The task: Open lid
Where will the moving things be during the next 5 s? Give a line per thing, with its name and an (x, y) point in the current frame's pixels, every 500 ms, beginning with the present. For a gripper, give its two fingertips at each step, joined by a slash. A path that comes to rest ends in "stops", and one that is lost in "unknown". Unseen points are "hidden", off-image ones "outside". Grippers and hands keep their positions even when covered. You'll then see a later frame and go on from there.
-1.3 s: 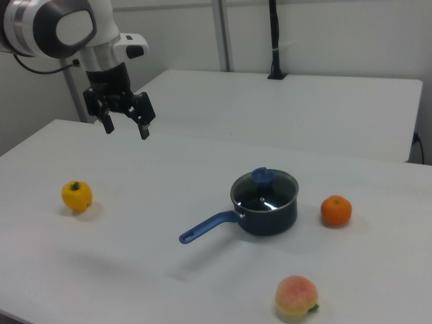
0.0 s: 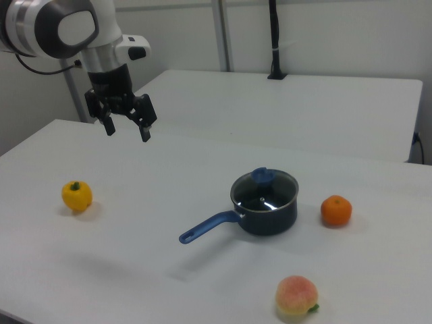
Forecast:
glass lid with blue knob: (265, 190) (265, 190) (265, 190) (265, 190) (265, 190) (265, 190) (265, 190) (264, 190) (264, 190) (257, 186) (228, 169)
gripper: (146, 139)/(114, 134) (154, 143)/(122, 138) (189, 134)/(163, 123) (233, 140)/(208, 127) (262, 157)/(239, 145) (270, 174)/(247, 162) (277, 176)/(254, 164) (277, 181)/(254, 169) (275, 183)/(255, 173) (273, 182)/(257, 174) (268, 160)/(251, 152)

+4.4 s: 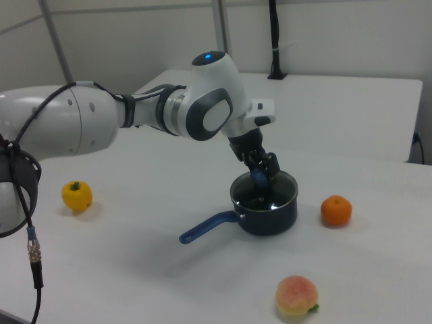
glass lid with blue knob: (264, 190) (234, 173) (205, 155) (154, 169) (116, 202) (123, 226) (129, 250) (130, 253) stops
gripper: (273, 183)/(257, 175) (272, 164)/(255, 157) (230, 143)/(213, 136) (162, 146)/(143, 142) (119, 201)/(98, 198) (127, 228)/(107, 225) (140, 240)/(121, 237) (141, 242)/(121, 239) (141, 237)/(114, 233) (126, 166)/(98, 162) (110, 141)/(86, 133)

